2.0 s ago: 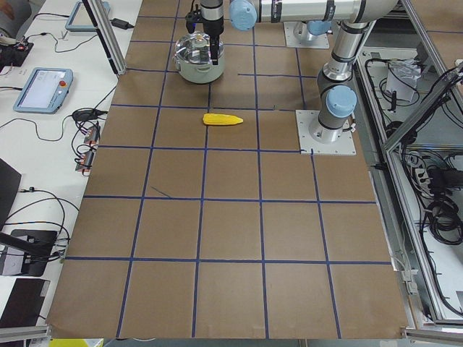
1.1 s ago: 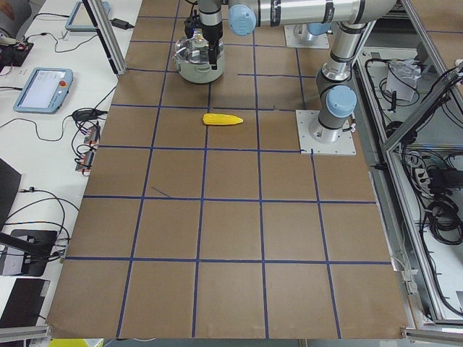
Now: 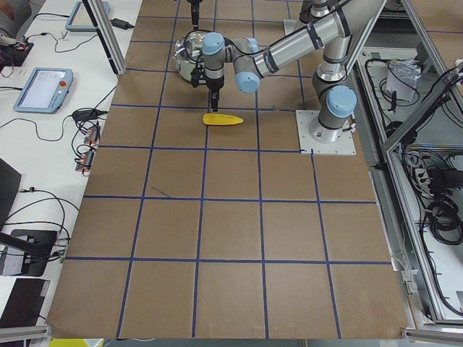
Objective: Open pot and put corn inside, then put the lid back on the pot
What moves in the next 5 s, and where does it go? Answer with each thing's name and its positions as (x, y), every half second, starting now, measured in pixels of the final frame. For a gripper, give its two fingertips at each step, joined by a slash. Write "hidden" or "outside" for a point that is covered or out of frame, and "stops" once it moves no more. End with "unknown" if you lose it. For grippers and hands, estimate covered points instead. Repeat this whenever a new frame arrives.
yellow corn cob: (221, 119) (221, 119) (221, 119) (221, 119) (221, 119) (219, 106) (214, 84) (211, 66) (208, 52) (206, 45) (204, 45)
left gripper: (195, 30)/(195, 23) (197, 40)/(197, 32) (198, 43)/(198, 35) (199, 45)/(199, 37) (199, 45)/(199, 39) outside outside outside outside outside outside
right gripper: (215, 111)/(215, 102) (212, 118)/(212, 109) (212, 122)/(213, 112) (213, 125)/(214, 115) (214, 124)/(215, 116) (212, 108)/(212, 102) (207, 86)/(207, 80) (204, 67)/(204, 61) (201, 54)/(201, 48) (199, 47)/(199, 42) (197, 46)/(197, 41)

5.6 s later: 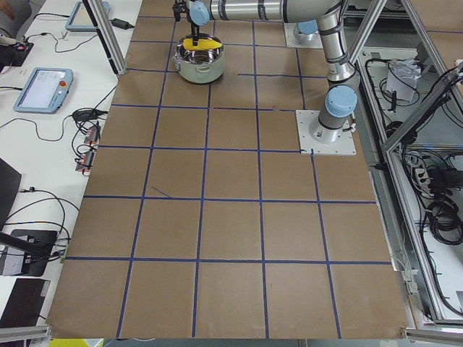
yellow corn cob: (202, 44) (201, 48) (199, 52) (198, 56) stops
right gripper: (195, 46)/(195, 40) (195, 47)/(195, 40) (194, 47)/(194, 40) (194, 49)/(194, 41) (202, 57)/(202, 49) (210, 66)/(210, 57) (218, 75)/(218, 66) stops

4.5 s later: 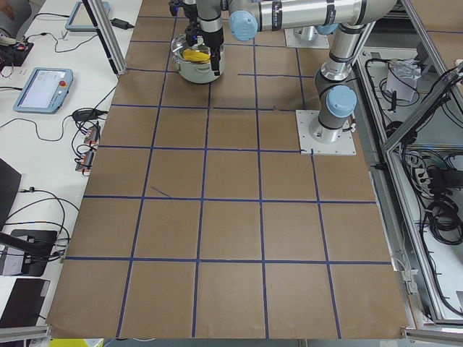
left gripper: (195, 42)/(195, 38) (195, 42)/(195, 39) (196, 42)/(196, 39) (197, 43)/(197, 39) (198, 44)/(198, 39) (197, 42)/(197, 35) (193, 33)/(193, 26) outside outside outside outside

